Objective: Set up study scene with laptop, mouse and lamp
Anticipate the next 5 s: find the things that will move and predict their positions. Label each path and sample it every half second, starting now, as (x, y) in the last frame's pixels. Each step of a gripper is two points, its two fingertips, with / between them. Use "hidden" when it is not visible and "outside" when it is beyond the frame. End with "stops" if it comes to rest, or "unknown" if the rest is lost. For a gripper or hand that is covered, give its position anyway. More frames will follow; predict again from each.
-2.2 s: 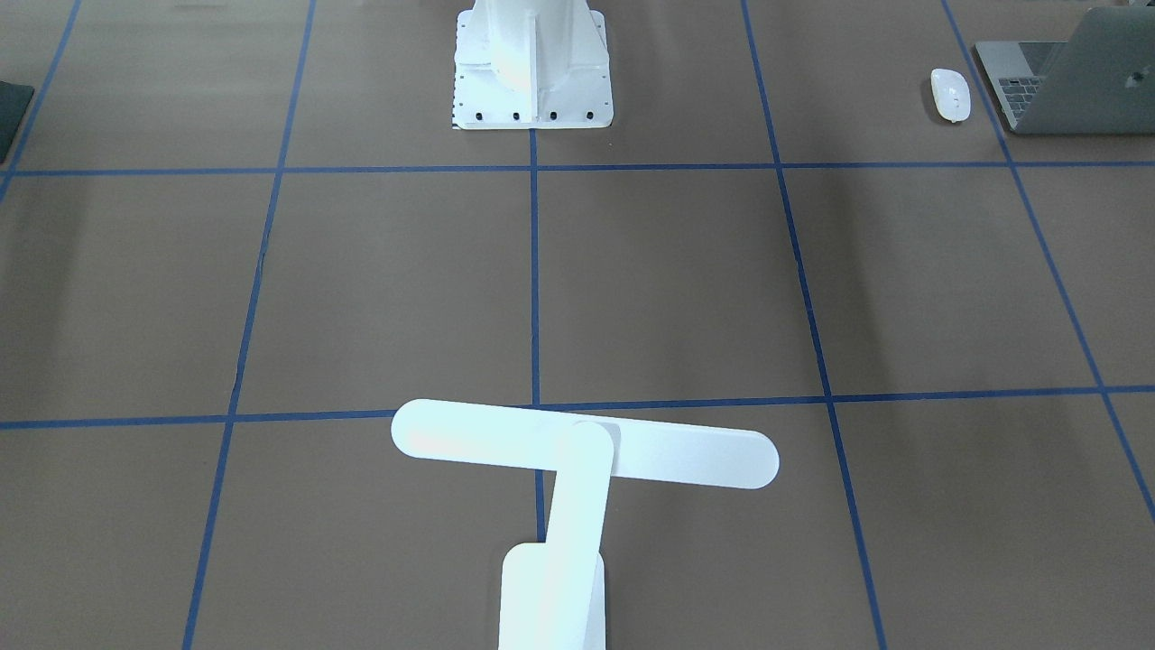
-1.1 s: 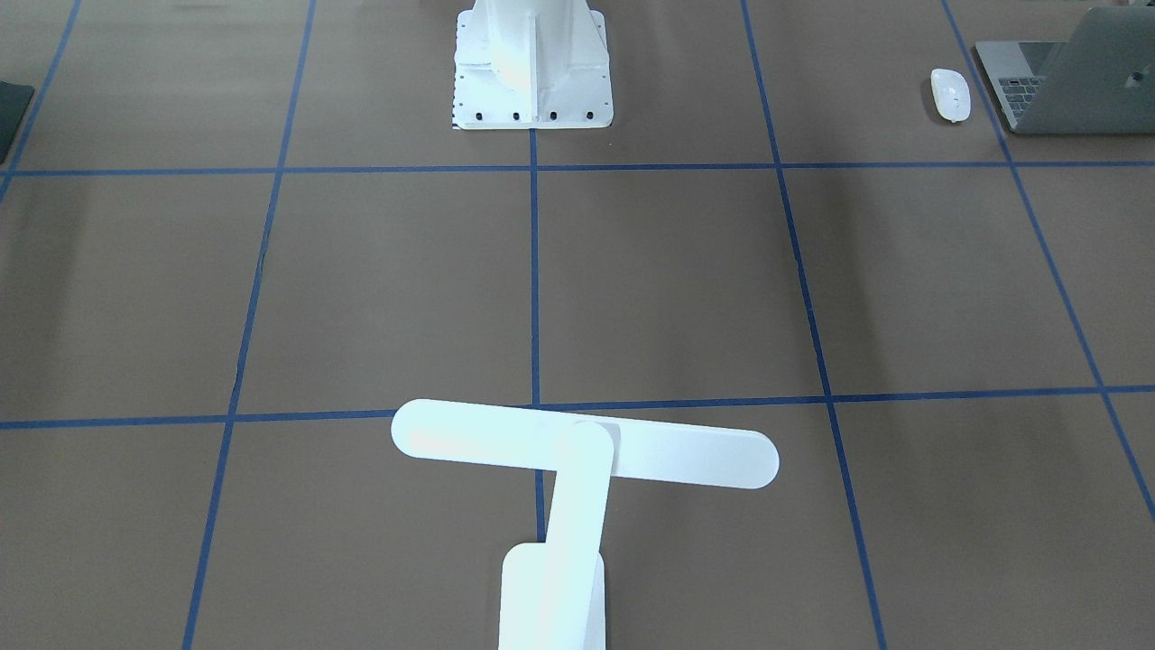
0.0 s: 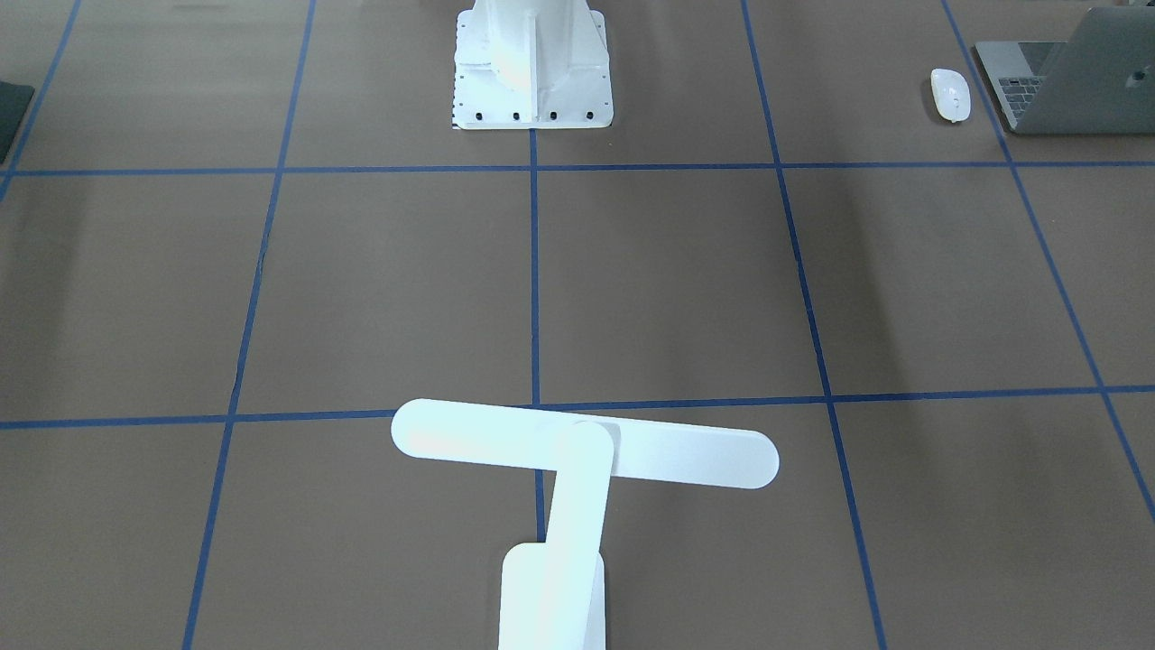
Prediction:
grey open laptop: (1086, 79) (1086, 79) (1086, 79) (1086, 79) (1086, 79) (1086, 79) (1086, 79) (1088, 83) (1094, 92) (1100, 102) (1106, 123)

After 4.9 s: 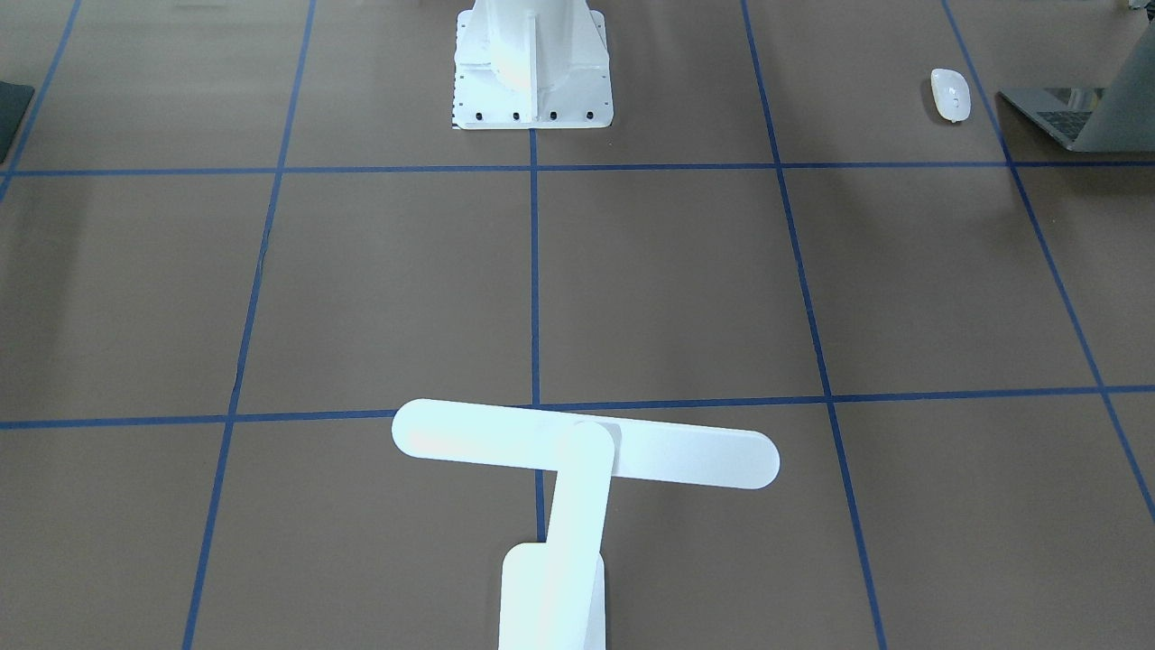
grey open laptop: (1105, 108) (1109, 160) (1113, 211) (1110, 263) (1069, 303) (980, 326) (871, 335) (759, 340) (723, 355) (687, 369) (664, 375)
robot's left gripper: outside outside outside outside outside (1101, 285)/(1102, 288) (921, 298)/(922, 301) (800, 296)/(801, 299) (727, 306)/(728, 308) (688, 354)/(689, 357) (660, 378)/(660, 380)

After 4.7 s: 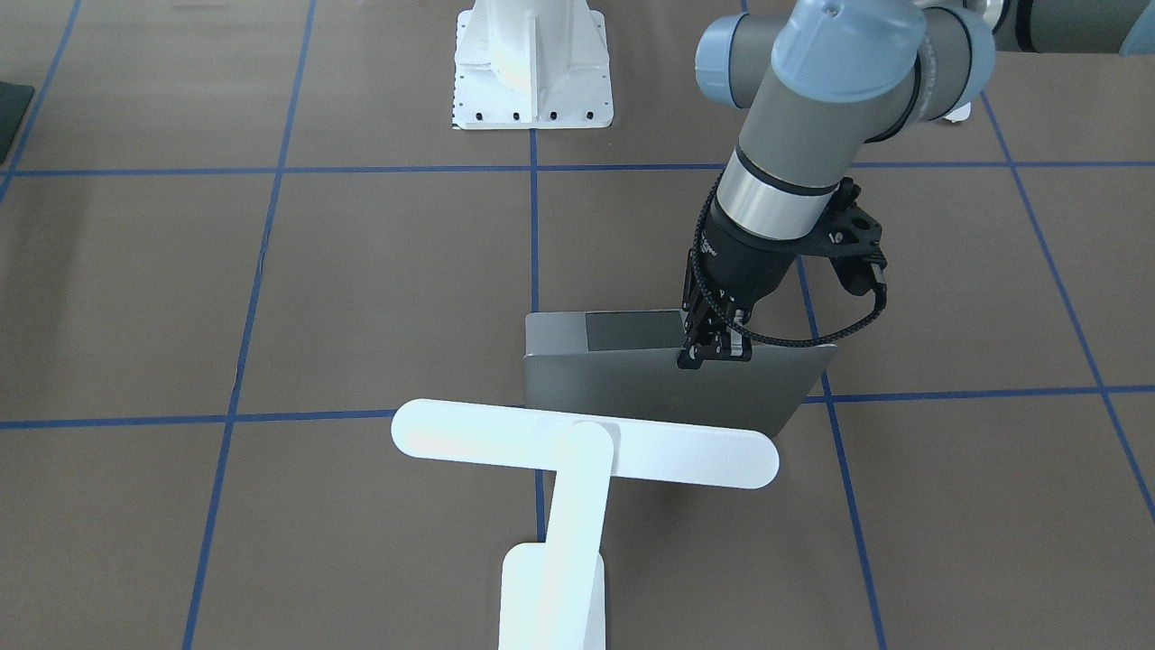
grey open laptop: (671, 376) (659, 375) (647, 374) stops
robot's left gripper: (679, 371)/(679, 374) (655, 379)/(655, 382) (650, 380)/(650, 383) (654, 380)/(655, 384) (651, 342)/(658, 397) (724, 274)/(713, 323) (860, 230)/(825, 260) (1024, 200)/(971, 212) (1151, 170)/(1082, 170) outside/(1116, 164) outside/(1117, 164)

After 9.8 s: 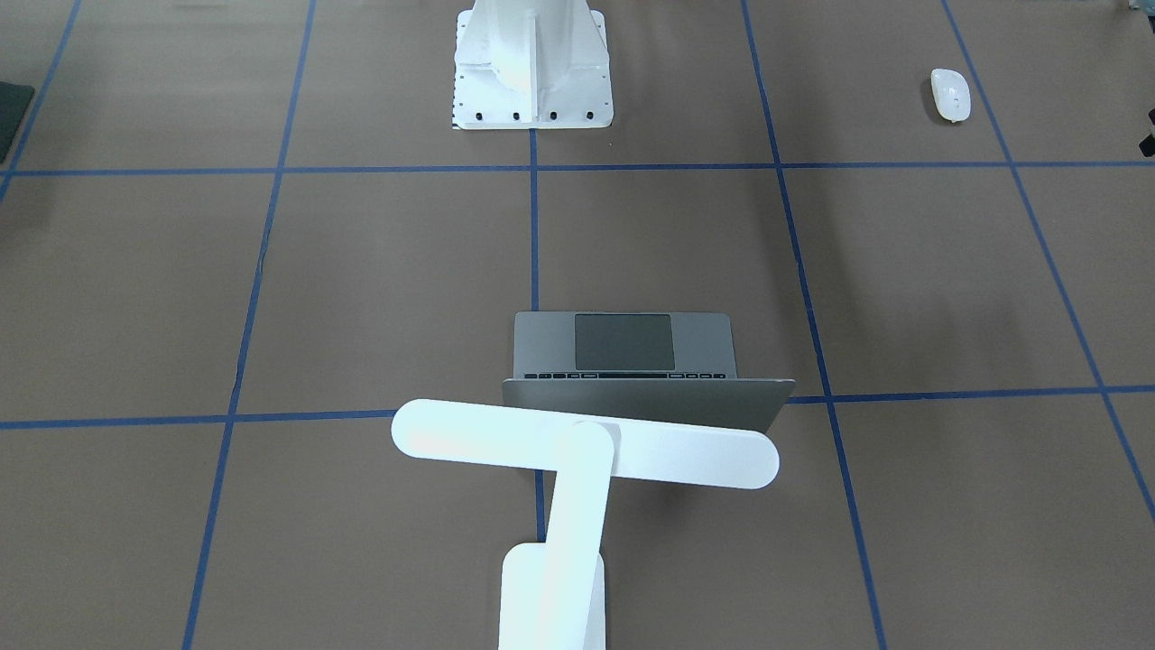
black mouse pad: (11, 114) (11, 114) (11, 114) (13, 121) (31, 147) (72, 204) (114, 261) (173, 303) (266, 318) (332, 334) (359, 351)
robot's right gripper: outside outside outside outside outside outside (22, 251)/(22, 251) (146, 296)/(146, 295) (259, 309)/(259, 308) (327, 356)/(327, 356) (368, 378)/(368, 378)

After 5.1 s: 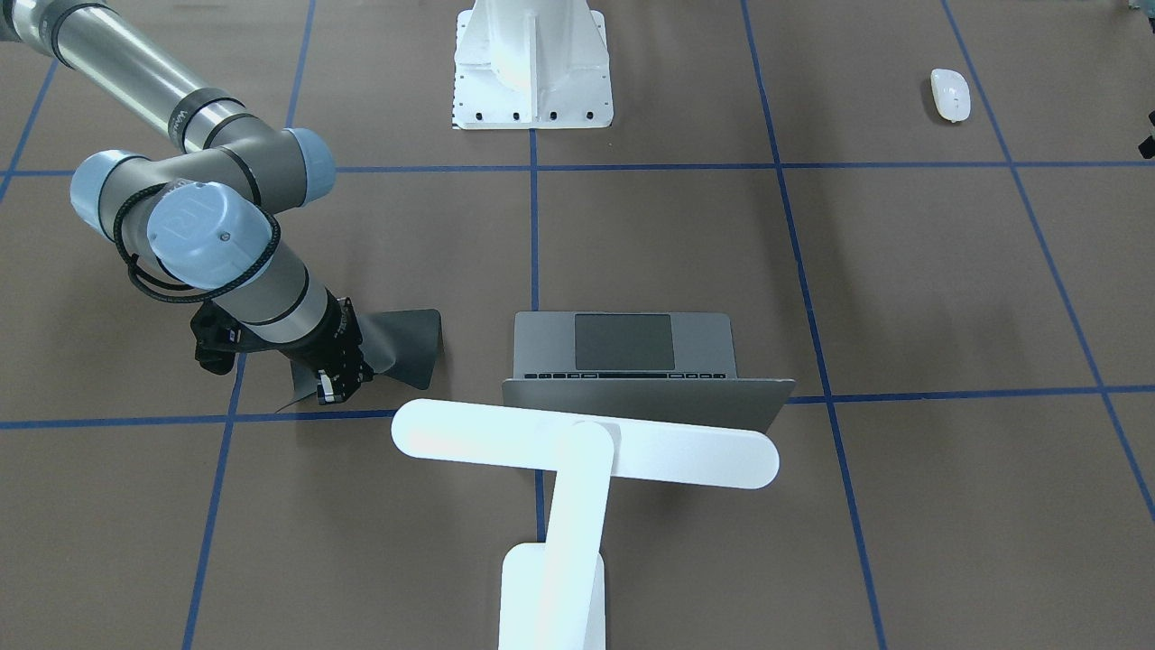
black mouse pad: (366, 356) (396, 359) (415, 360) stops
robot's left gripper: outside/(1146, 155) outside/(1146, 158) outside/(1146, 159) outside/(1147, 159) outside/(1147, 159) outside/(1153, 172) outside/(1144, 169) outside/(1099, 151) (1078, 168)/(1020, 158) (1024, 126)/(971, 120) (1015, 97)/(963, 91)
robot's right gripper: (377, 383)/(377, 383) (411, 388)/(411, 388) (430, 391)/(430, 387) (424, 412)/(430, 376) (393, 415)/(372, 364) (292, 408)/(238, 380) (117, 374)/(36, 371) outside outside outside outside

